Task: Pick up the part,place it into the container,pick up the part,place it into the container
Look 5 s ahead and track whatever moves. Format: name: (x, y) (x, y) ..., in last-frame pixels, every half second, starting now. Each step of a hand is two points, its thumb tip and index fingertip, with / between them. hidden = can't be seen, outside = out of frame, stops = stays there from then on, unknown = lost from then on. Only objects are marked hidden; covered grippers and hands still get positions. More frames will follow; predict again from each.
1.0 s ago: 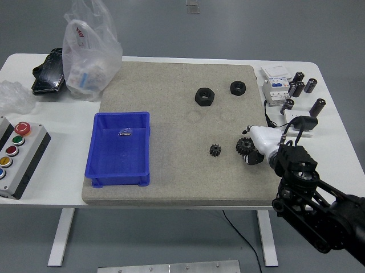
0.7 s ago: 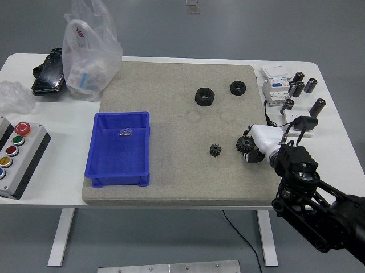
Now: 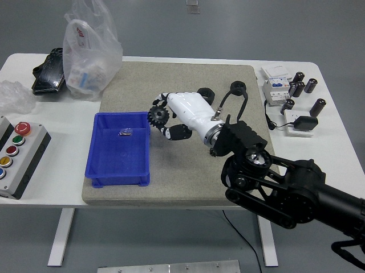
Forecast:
large black gear: (158, 117) (124, 146) (127, 147) (134, 165) (136, 169) stops
small black gear: hidden hidden hidden hidden (215, 150) (215, 150) (215, 150) (215, 150) (214, 148) (211, 141) (143, 115)
white five-fingered robot hand: (158, 125)/(155, 104) (128, 155)/(116, 135) (131, 156)/(120, 136) (147, 132)/(136, 107) (205, 128)/(203, 102) (212, 151)/(211, 129) (212, 153)/(210, 134) (212, 155)/(210, 137) (212, 153)/(210, 138) (211, 146)/(208, 134) (146, 122)/(139, 107)

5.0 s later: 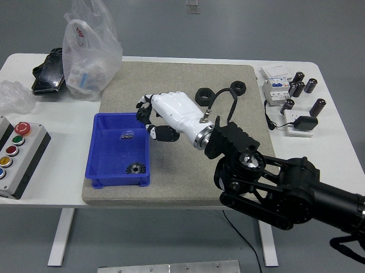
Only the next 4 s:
small black gear: (143, 115) (124, 144) (133, 153) (135, 156) (133, 157) (129, 166) stops
white five-fingered robot hand: (146, 122)/(139, 107) (128, 149)/(116, 136) (137, 159)/(126, 146) (139, 163)/(127, 149) (137, 163)/(125, 149) (136, 158)/(122, 143) (150, 114)/(138, 92) (208, 80)/(206, 59) (280, 70)/(288, 52)

